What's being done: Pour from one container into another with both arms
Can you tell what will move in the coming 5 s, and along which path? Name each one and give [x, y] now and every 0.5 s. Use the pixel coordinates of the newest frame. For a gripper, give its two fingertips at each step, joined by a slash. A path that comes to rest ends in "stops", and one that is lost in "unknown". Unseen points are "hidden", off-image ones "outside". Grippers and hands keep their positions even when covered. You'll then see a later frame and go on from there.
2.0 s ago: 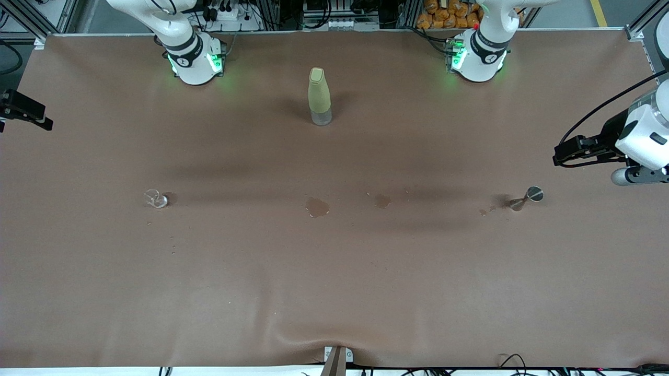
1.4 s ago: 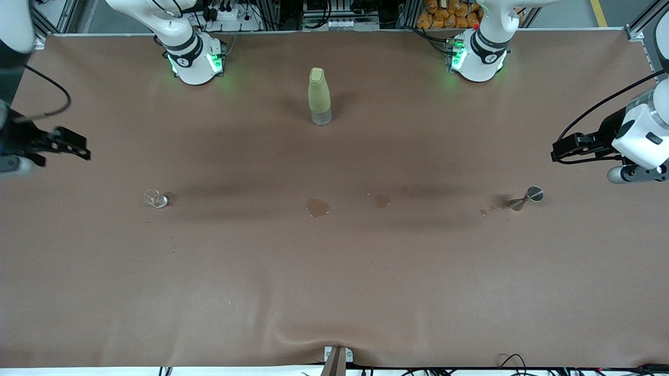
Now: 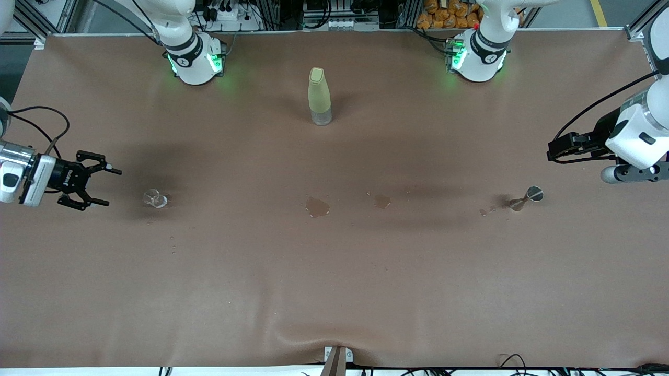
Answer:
robot's left gripper: [550, 157]/[590, 155] [544, 157]/[583, 156] [552, 151]/[590, 163] [568, 158]/[592, 183] [572, 168]/[584, 201] [565, 174]/[569, 207] [547, 174]/[546, 205] [548, 173]/[546, 203] [542, 172]/[540, 200] [537, 172]/[534, 199] [531, 174]/[528, 201]
robot's right gripper: [109, 203]/[121, 174] [130, 203]/[136, 174] [133, 206]/[138, 180] [140, 215]/[145, 188] [146, 214]/[152, 188] [144, 216]/[149, 191] [148, 212]/[151, 187] [155, 211]/[158, 186] stops

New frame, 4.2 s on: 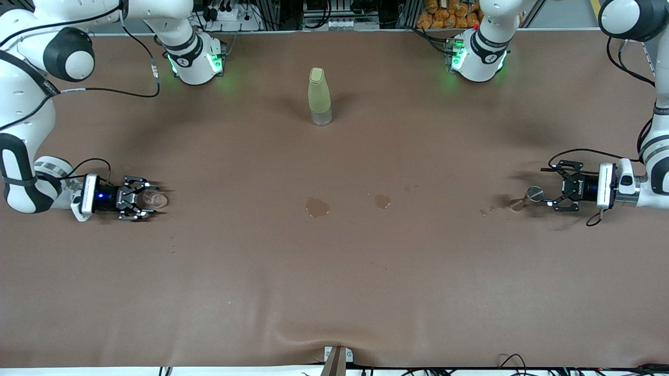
small clear glass: [157, 198] [157, 198] [157, 200] [157, 201] [172, 213] [195, 225] [207, 230] [222, 236] [239, 240] stops
robot's left gripper: [540, 171]/[538, 199] [534, 173]/[531, 201] [530, 175]/[528, 202] [526, 178]/[525, 206] [524, 184]/[525, 210] [523, 190]/[525, 212] [522, 193]/[524, 212] [521, 196]/[523, 211] stops
robot's right gripper: [153, 210]/[156, 189] [155, 208]/[157, 189] [154, 205]/[156, 191] [154, 207]/[155, 193] [174, 220]/[174, 205] [203, 235]/[202, 218] [208, 239]/[208, 222] [232, 247]/[232, 230] [246, 249]/[245, 231] stops

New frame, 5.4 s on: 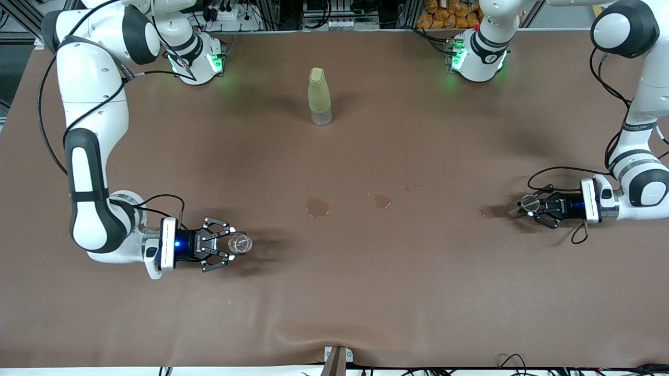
small clear glass: [239, 243] [242, 243] [276, 229] [307, 208] [316, 189] [324, 178] [337, 175] stops
metal jigger: [523, 207] [499, 206] [457, 207] [414, 208] [379, 206] [351, 202] [333, 199] stops
robot's left gripper: [518, 205]/[518, 211] [497, 206]/[497, 212] [452, 207]/[451, 214] [405, 208]/[405, 214] [374, 206]/[373, 212] [344, 202]/[344, 208] [329, 198]/[330, 205] stops
robot's right gripper: [245, 253]/[246, 235] [242, 256]/[243, 237] [278, 247]/[280, 227] [319, 217]/[322, 198] [321, 197]/[324, 179] [332, 183]/[335, 165] [341, 186]/[347, 170] stops

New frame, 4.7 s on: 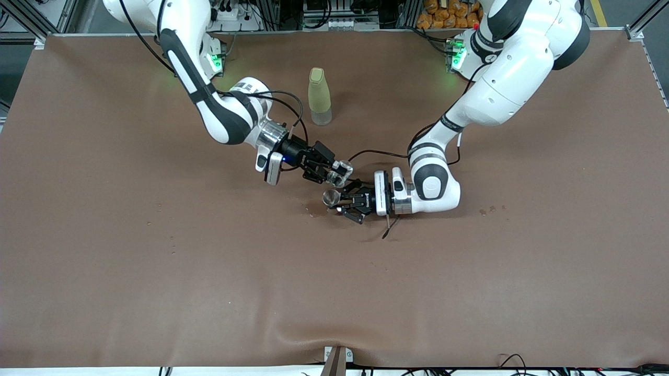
small clear glass: [341, 174] [340, 175] [340, 175] [339, 175] [339, 175] [340, 175] [340, 174] [338, 175] [322, 182] [254, 194] [185, 207]
metal jigger: [330, 201] [330, 201] [330, 201] [330, 201] [330, 201] [330, 201] [330, 201] [330, 201] [334, 201] [362, 205] [389, 210]
robot's left gripper: [328, 200]/[328, 207] [328, 200]/[328, 206] [328, 200]/[328, 206] [328, 200]/[328, 206] [328, 200]/[328, 207] [328, 200]/[328, 207] [328, 200]/[328, 207] [328, 201]/[329, 207] [328, 201]/[329, 207] [339, 211]/[339, 217] [373, 215]/[374, 221]
robot's right gripper: [342, 183]/[347, 174] [343, 183]/[347, 175] [341, 185]/[344, 179] [341, 185]/[344, 179] [341, 184]/[343, 181] [342, 183]/[343, 181] [343, 182]/[343, 182] [342, 183]/[342, 182] [331, 192]/[333, 188] [284, 218]/[289, 208] [193, 223]/[197, 209]

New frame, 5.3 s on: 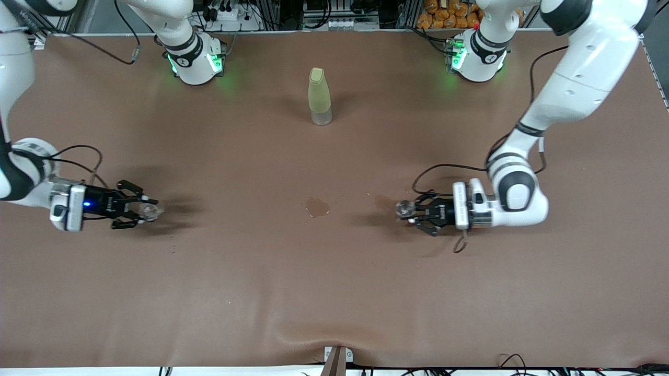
small clear glass: [149, 213] [151, 206] [153, 198] stops
metal jigger: [403, 212] [448, 207] [493, 202] [511, 199] stops
robot's left gripper: [400, 211]/[401, 218] [451, 205]/[451, 212] [493, 199]/[493, 205] [517, 197]/[518, 203] [512, 194]/[514, 201] [507, 194]/[508, 200] [506, 191]/[509, 203] [512, 184]/[518, 211] [553, 184]/[556, 214] [598, 178]/[605, 210] [606, 173]/[620, 202]
robot's right gripper: [154, 219]/[156, 204] [137, 212]/[141, 197] [153, 201]/[156, 188] [155, 203]/[157, 189] [153, 208]/[156, 188] [136, 215]/[138, 187] [120, 213]/[115, 182] [93, 207]/[96, 173] [71, 179]/[90, 151] [29, 147]/[69, 135] outside/[31, 97]

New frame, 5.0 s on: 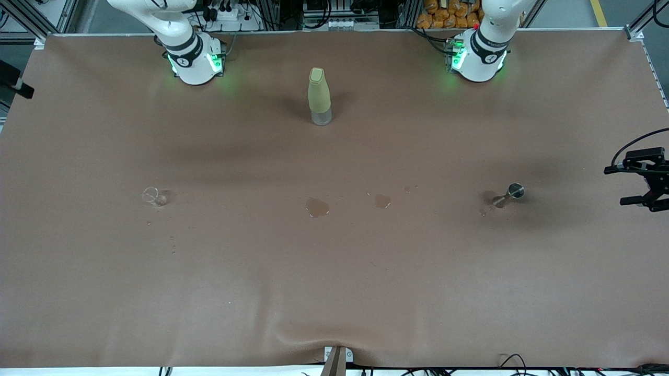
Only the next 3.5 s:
robot's left gripper: [605, 173]/[620, 201] [572, 176]/[603, 190] [544, 194]/[578, 189] [522, 201]/[556, 193] [525, 204]/[560, 195] [529, 204]/[563, 197] [527, 201]/[564, 198] [534, 203]/[570, 200]
robot's right gripper: outside/[32, 95] [5, 117]/[50, 120] outside/[46, 122] [2, 121]/[48, 121] [1, 121]/[47, 121] outside/[45, 121] outside/[40, 121] outside/[39, 120]

